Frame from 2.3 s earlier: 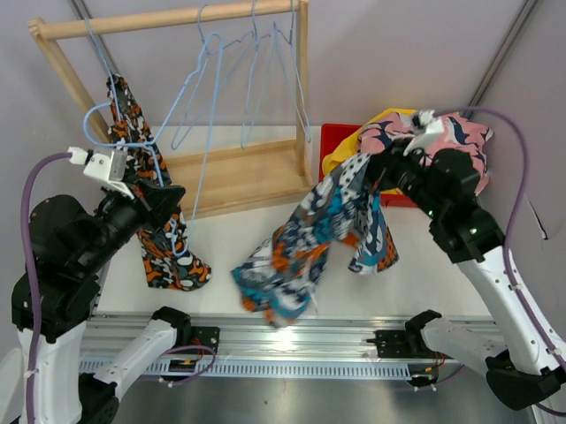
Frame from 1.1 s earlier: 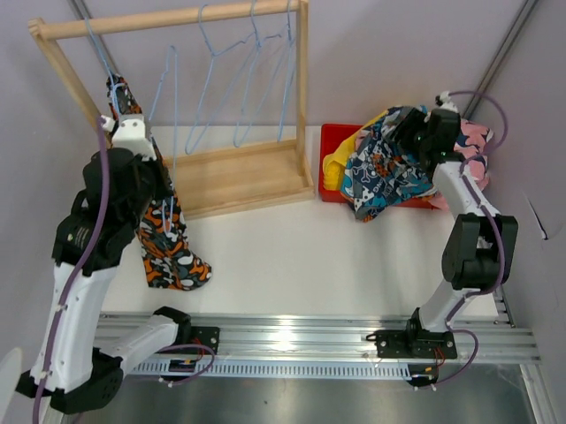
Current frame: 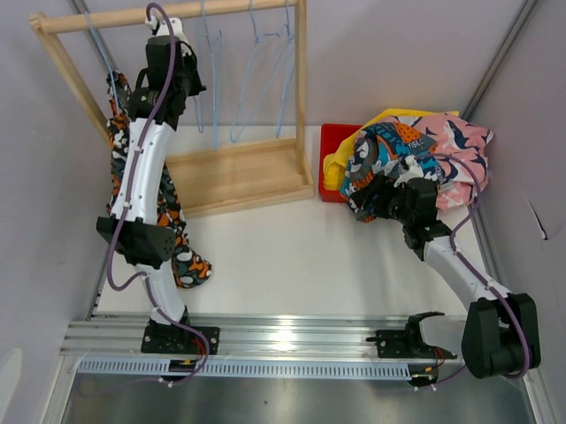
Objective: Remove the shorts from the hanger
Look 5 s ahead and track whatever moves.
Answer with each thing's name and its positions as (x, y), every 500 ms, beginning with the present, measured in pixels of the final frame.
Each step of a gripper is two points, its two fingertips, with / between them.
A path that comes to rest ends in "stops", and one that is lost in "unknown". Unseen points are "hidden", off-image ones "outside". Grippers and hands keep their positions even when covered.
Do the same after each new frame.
orange camouflage shorts: (154, 194) (157, 192) (157, 192) (155, 185) (153, 182) (152, 181) (153, 177) (149, 158) (165, 173) (226, 203) (258, 245)
light blue wire hanger: (189, 72) (173, 79) (192, 78) (182, 79) (180, 80) (179, 81) (179, 79) (179, 79) (177, 79) (203, 68) (179, 77)
light blue wire hanger: (113, 93) (115, 92) (115, 92) (113, 90) (112, 89) (112, 89) (108, 84) (95, 64) (110, 77) (201, 152) (219, 177)
robot's left gripper: (194, 79)/(194, 79) (181, 99)/(199, 96) (144, 88)/(176, 84) (106, 112)/(140, 102) (95, 104)/(130, 93) (93, 106)/(127, 94) (124, 106)/(124, 106) (117, 92)/(117, 92) (141, 120)/(141, 120) (193, 217)/(193, 217) (196, 231)/(196, 231)
robot's right gripper: (353, 195)/(373, 200) (350, 200)/(370, 205) (351, 208)/(372, 212) (352, 213)/(373, 218) (350, 219)/(371, 223) (350, 220)/(371, 224) (350, 222)/(370, 226) (349, 222)/(369, 226) (336, 197)/(355, 196) (312, 178)/(328, 160) (320, 178)/(337, 160)

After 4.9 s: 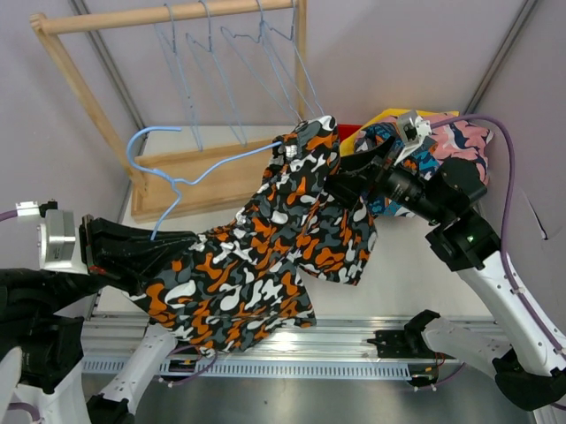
orange camouflage shorts: (259, 245) (248, 247) (251, 242) (261, 246) (269, 249) (242, 263) (226, 278) (227, 282) (227, 282) (228, 292) (227, 292)
light blue wire hanger: (179, 78) (183, 73) (191, 75) (179, 77) (189, 78) stops
light blue wire hanger: (219, 177) (221, 177) (227, 177) (235, 174) (222, 160) (212, 156) (217, 144) (227, 148) (240, 163) (236, 164) (213, 145)
robot's left gripper: (196, 232)/(196, 232) (198, 231)/(198, 231) (200, 222)/(200, 222) (202, 213)/(202, 213) (197, 208)/(197, 208) (186, 200)/(186, 200) (202, 188)/(202, 188) (211, 194)/(211, 194) (213, 193)/(216, 199) (215, 192)/(215, 192) (206, 164)/(206, 164)
robot's right gripper: (318, 178)/(335, 160) (320, 174)/(336, 155) (323, 163)/(323, 163) (381, 171)/(381, 171) (382, 178)/(382, 178) (319, 212)/(340, 201) (307, 178)/(325, 161) (263, 152)/(272, 126) (264, 140)/(264, 140) (271, 148)/(271, 148) (266, 162)/(279, 143)

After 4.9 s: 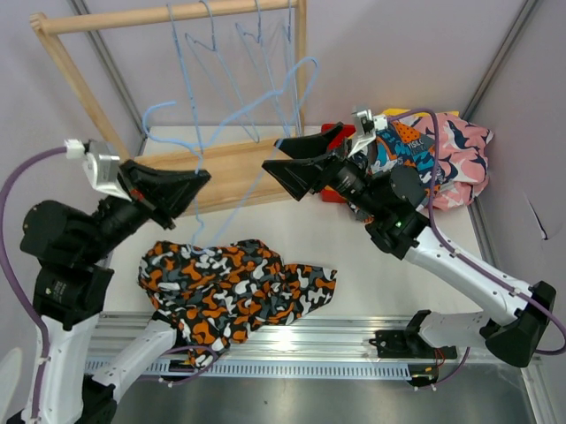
orange camouflage shorts: (227, 292) (227, 292) (227, 292) (226, 294) (224, 291) (426, 121) (424, 157) (414, 170) stops
light blue wire hanger: (228, 148) (94, 115) (125, 137) (122, 140) (129, 146) (152, 149) (148, 150) (141, 106) (152, 78) (162, 68) (154, 78)
robot's left gripper: (210, 171)/(210, 171) (101, 132)/(101, 132) (129, 138)/(129, 138) (128, 143)/(128, 143) (134, 150)/(134, 150) (155, 150)/(155, 150) (145, 145)/(145, 145) (142, 95)/(142, 95) (147, 66)/(147, 66) (155, 58)/(155, 58) (153, 73)/(154, 73)
robot's right gripper: (265, 161)/(277, 141) (302, 202)/(318, 186) (262, 224)/(286, 214) (248, 300)/(274, 288) (259, 275)/(259, 275) (499, 40)/(499, 40) (374, 171)/(374, 171) (343, 170)/(369, 178) (341, 193)/(367, 199) (331, 214)/(357, 218) (330, 213)/(356, 216)

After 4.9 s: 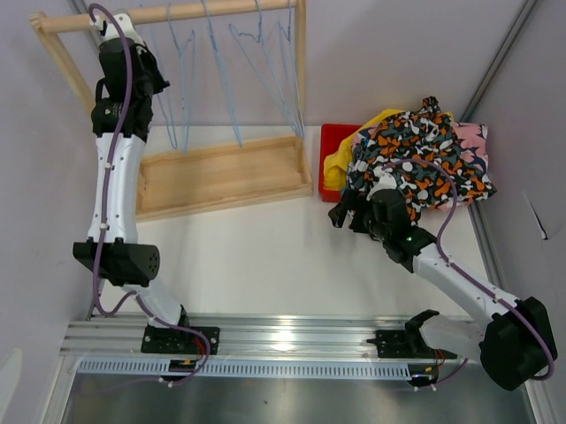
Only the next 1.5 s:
light blue wire hanger: (157, 78) (142, 81) stops
robot's left gripper: (154, 72)/(155, 72) (135, 89)/(167, 79) (118, 147)/(158, 142) (139, 188)/(177, 191)
robot's right gripper: (330, 213)/(356, 216) (331, 215)/(357, 218) (333, 193)/(362, 191) (390, 191)/(411, 180)

